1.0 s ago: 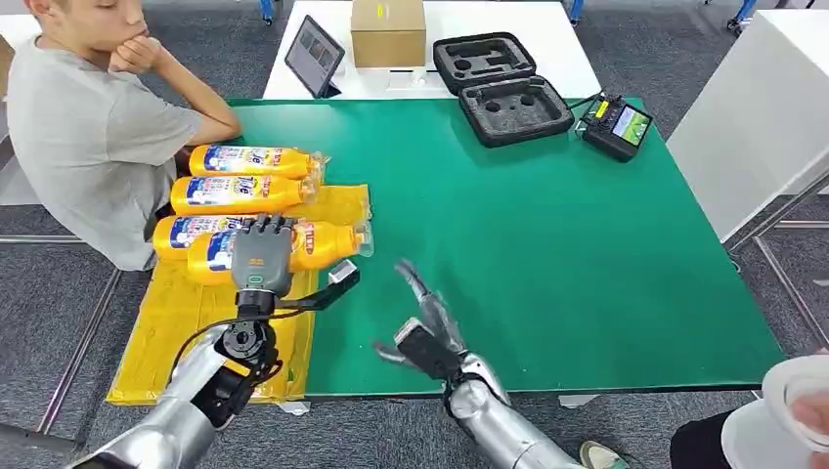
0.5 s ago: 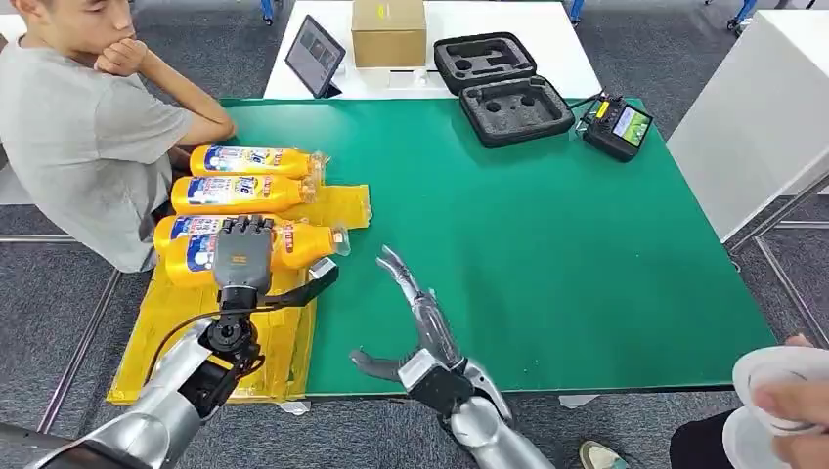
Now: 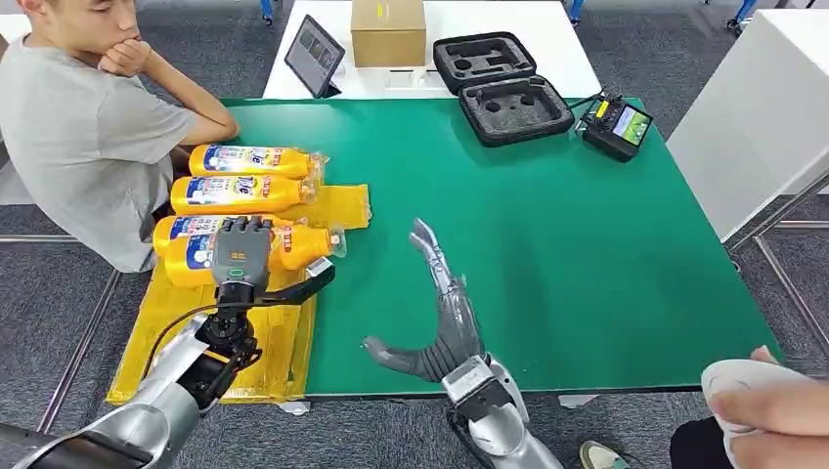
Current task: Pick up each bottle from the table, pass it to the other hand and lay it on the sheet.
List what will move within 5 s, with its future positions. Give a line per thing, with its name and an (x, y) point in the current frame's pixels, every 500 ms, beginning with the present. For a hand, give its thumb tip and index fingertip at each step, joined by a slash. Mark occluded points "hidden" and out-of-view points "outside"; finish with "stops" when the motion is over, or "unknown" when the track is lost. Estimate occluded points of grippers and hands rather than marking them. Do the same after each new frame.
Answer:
orange Tide detergent bottle: (253, 251) (253, 264) (250, 268) (249, 271) (247, 271) (244, 266) (244, 268) (246, 281) stops
left robot hand: (262, 264)/(267, 224) (260, 277)/(267, 238) (259, 280)/(265, 242) (259, 283)/(264, 244) (260, 283)/(263, 240) (262, 280)/(264, 225) (263, 280)/(266, 225) (290, 285)/(289, 236) (306, 303)/(317, 244) (334, 308)/(332, 239) (365, 308)/(345, 229)
right robot hand: (365, 342)/(411, 233) (373, 334)/(421, 227) (376, 330)/(424, 226) (378, 325)/(424, 223) (379, 322)/(424, 222) (381, 320)/(426, 224) (383, 315)/(431, 223) (389, 317)/(438, 227) (395, 322)/(443, 231) (401, 322)/(458, 232) (407, 321)/(475, 232)
human hand on the left: (105, 57)/(102, 65) (105, 57)/(102, 65) (106, 57)/(103, 65) (107, 56)/(104, 64) (108, 56)/(105, 64) (108, 56)/(105, 64) (108, 57)/(105, 65) (108, 56)/(105, 64) (114, 45)/(110, 55) (198, 56)/(205, 61) (302, 73)/(321, 70)
human hand on the right: (758, 351)/(712, 403) (738, 363)/(694, 411) (720, 360)/(678, 405) (707, 364)/(664, 402) (708, 367)/(665, 402) (724, 371)/(681, 407) outside outside outside outside outside

